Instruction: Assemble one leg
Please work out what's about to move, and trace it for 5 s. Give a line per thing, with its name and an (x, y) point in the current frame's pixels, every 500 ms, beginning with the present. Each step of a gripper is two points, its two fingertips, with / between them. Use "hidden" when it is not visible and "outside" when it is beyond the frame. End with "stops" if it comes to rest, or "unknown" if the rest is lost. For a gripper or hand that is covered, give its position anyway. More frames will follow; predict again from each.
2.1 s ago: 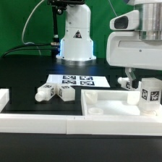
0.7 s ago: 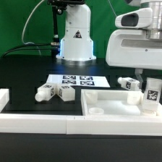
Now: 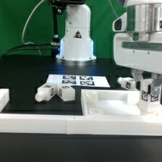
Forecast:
gripper: (142, 90)/(152, 93) (140, 89)/(155, 94) (140, 86)/outside (141, 88)/outside (147, 87)/outside (146, 87)/(159, 89) (146, 87)/(154, 89) (140, 88)/outside (139, 91)/outside (145, 91)/(161, 92) (146, 92)/(157, 94)

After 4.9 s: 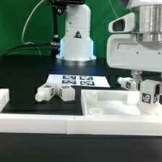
gripper: (144, 91)/(157, 94) (147, 92)/(156, 95) (136, 91)/outside (134, 92)/outside (139, 92)/(161, 91) (143, 91)/(157, 93) (147, 91)/(154, 94) (137, 89)/(161, 95) (133, 91)/outside (139, 94)/outside (145, 93)/(159, 94)

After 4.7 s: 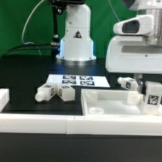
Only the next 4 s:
white table leg with markers: (152, 99) (150, 99) (150, 99) (151, 100) (151, 100) (148, 99) (144, 99) (139, 98) (136, 98)
white square tabletop: (124, 106) (123, 106) (123, 106) (123, 106) (123, 106) (122, 106) (118, 105) (114, 104) (112, 103)
gripper: (142, 94)/outside (147, 93)/(160, 95) (150, 93)/(156, 97) (143, 92)/(161, 98) (133, 93)/outside (132, 94)/outside (138, 94)/(152, 96) (131, 93)/(144, 96) (131, 88)/(149, 91)

